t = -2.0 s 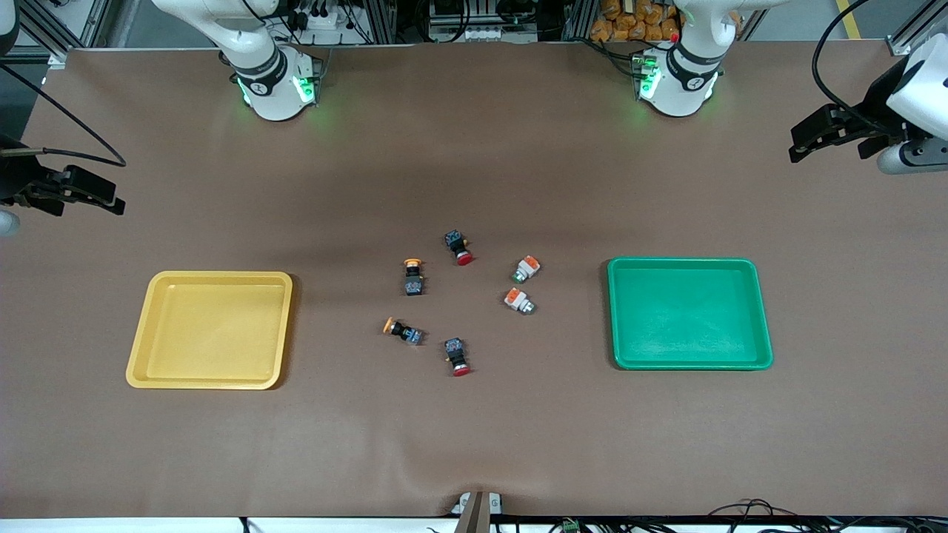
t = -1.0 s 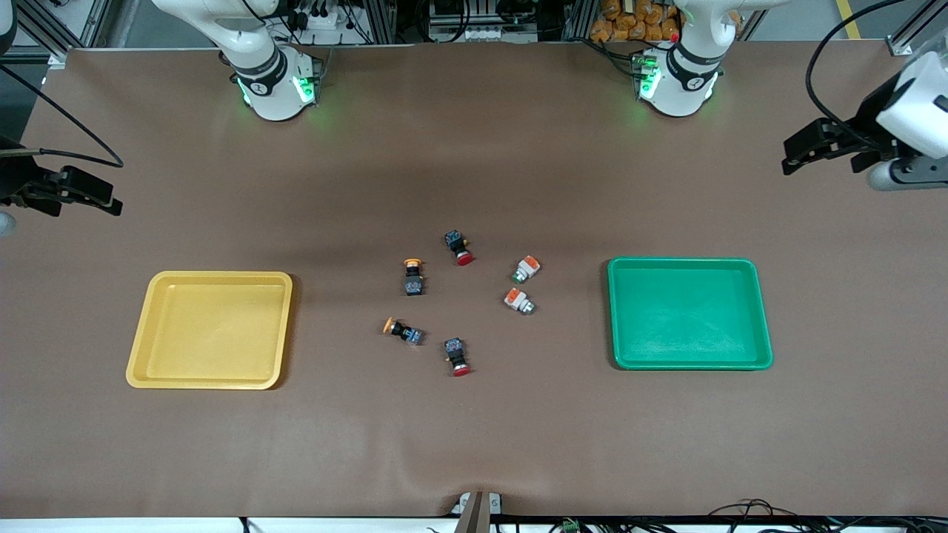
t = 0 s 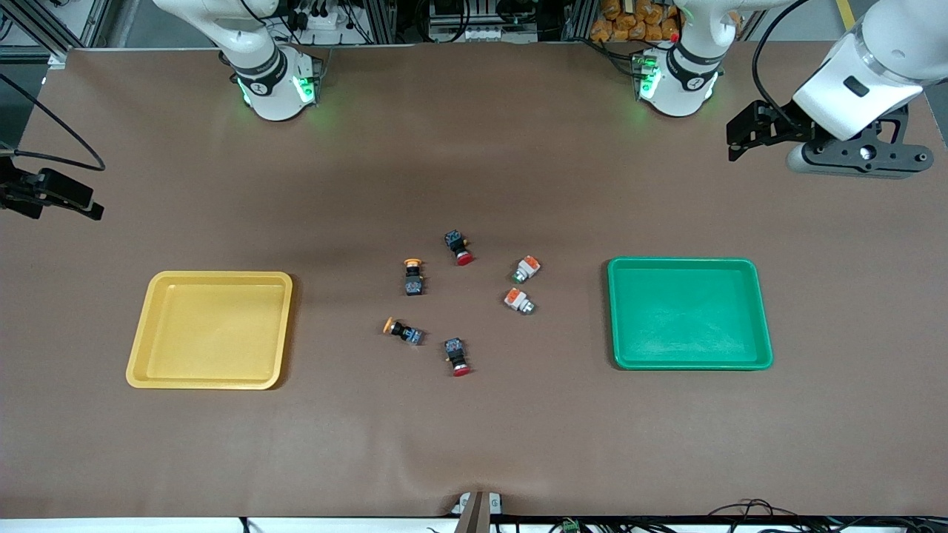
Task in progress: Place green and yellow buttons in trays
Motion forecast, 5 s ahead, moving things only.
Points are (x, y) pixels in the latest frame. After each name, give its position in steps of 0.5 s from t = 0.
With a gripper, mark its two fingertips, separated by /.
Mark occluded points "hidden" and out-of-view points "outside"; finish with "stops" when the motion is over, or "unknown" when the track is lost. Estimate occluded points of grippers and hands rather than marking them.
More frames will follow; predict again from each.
robot's left gripper: (732, 159)/(796, 163) (706, 154)/(768, 160) (660, 179)/(715, 186) (631, 199)/(682, 207) (600, 211)/(647, 219) (555, 223)/(598, 227) (539, 246)/(579, 254) (521, 261)/(558, 273) (515, 261)/(551, 275) (511, 264)/(546, 277) (514, 266)/(536, 275)
robot's right gripper: (45, 214)/(101, 215) (49, 216)/(105, 217) (111, 249)/(165, 244) (195, 291)/(244, 282) (274, 331)/(317, 319) (368, 328)/(406, 307) (387, 346)/(419, 318) (392, 346)/(421, 319) (398, 345)/(424, 318) (408, 341)/(418, 331) (399, 342)/(410, 332)

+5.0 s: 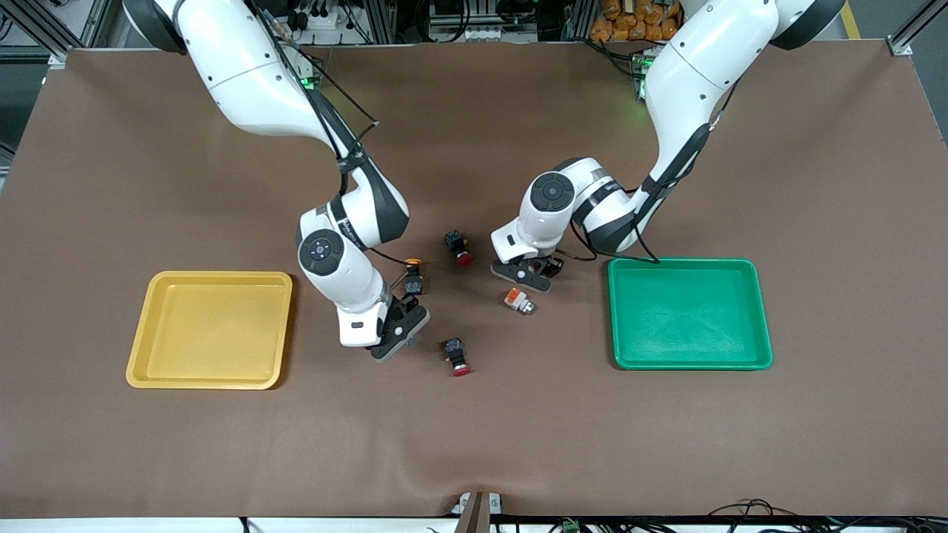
black button with yellow cap: hidden (384, 335) (380, 337) (375, 339) (323, 342) hidden hidden hidden (201, 333) stops
robot's left gripper: (514, 266)/(537, 275) (526, 273)/(542, 278) (561, 272)/(580, 277) (642, 289)/(662, 292) (698, 294)/(718, 296) (710, 299)/(730, 300) (703, 305)/(745, 307) (641, 301)/(685, 297) (535, 289)/(573, 274) (502, 303)/(532, 278) (505, 311)/(532, 284)
robot's right gripper: (400, 342)/(411, 332) (382, 343)/(393, 333) (377, 345)/(389, 335) (374, 347)/(386, 336) (322, 349)/(336, 339) (251, 353)/(266, 346) (210, 336)/(229, 330) (210, 333)/(248, 319) (273, 322)/(313, 311) (342, 303)/(383, 295) (386, 291)/(424, 285)

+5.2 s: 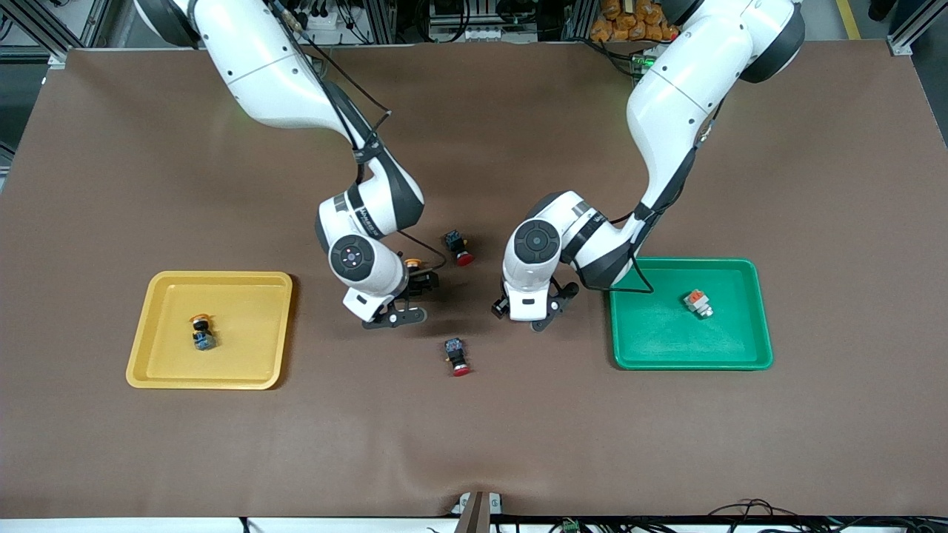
black button with yellow cap: (413, 277) (415, 277) (407, 281) (362, 298) (279, 324) (252, 340) (252, 352) stops
robot's left gripper: (505, 311)/(527, 288) (515, 314)/(526, 302) (563, 310)/(579, 299) (629, 302)/(647, 295) (649, 304)/(665, 297) (645, 309)/(671, 299) (672, 316)/(716, 302) (731, 310)/(784, 296) (762, 274)/(822, 260) (802, 230)/(864, 217) (815, 201)/(878, 195)
robot's right gripper: (392, 292)/(429, 285) (402, 290)/(435, 284) (408, 292)/(425, 289) (356, 316)/(375, 313) (280, 343)/(299, 338) (225, 358)/(243, 351) (214, 361)/(254, 346) (212, 363)/(254, 347) (198, 355)/(242, 337) (131, 314)/(180, 297) (92, 267)/(144, 257)

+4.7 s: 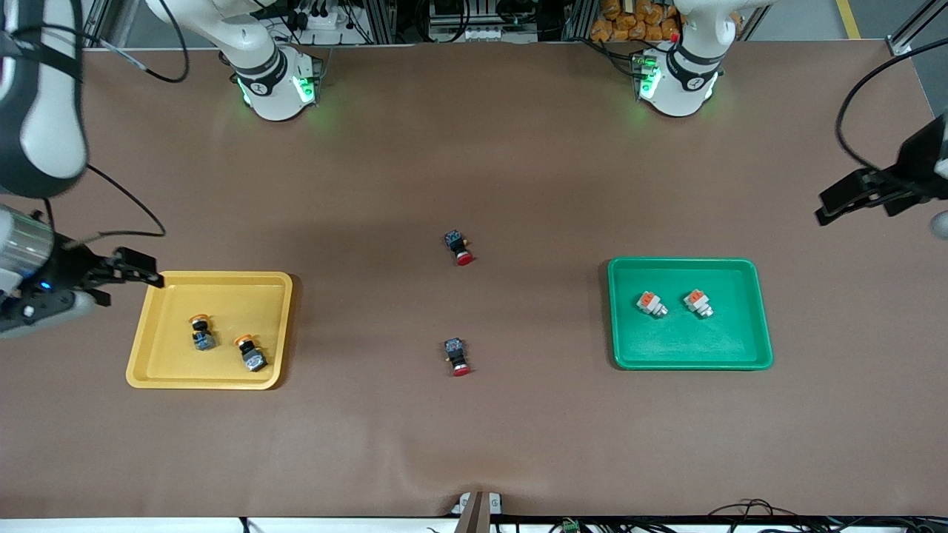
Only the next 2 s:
robot's left gripper: (823, 221)/(885, 212) (814, 194)/(876, 187) (809, 178)/(872, 171) (807, 173)/(870, 166) (810, 169)/(874, 163)
robot's right gripper: (112, 300)/(161, 283) (84, 246)/(137, 239) (64, 209)/(116, 206) (58, 186)/(113, 184) (47, 175)/(104, 173)

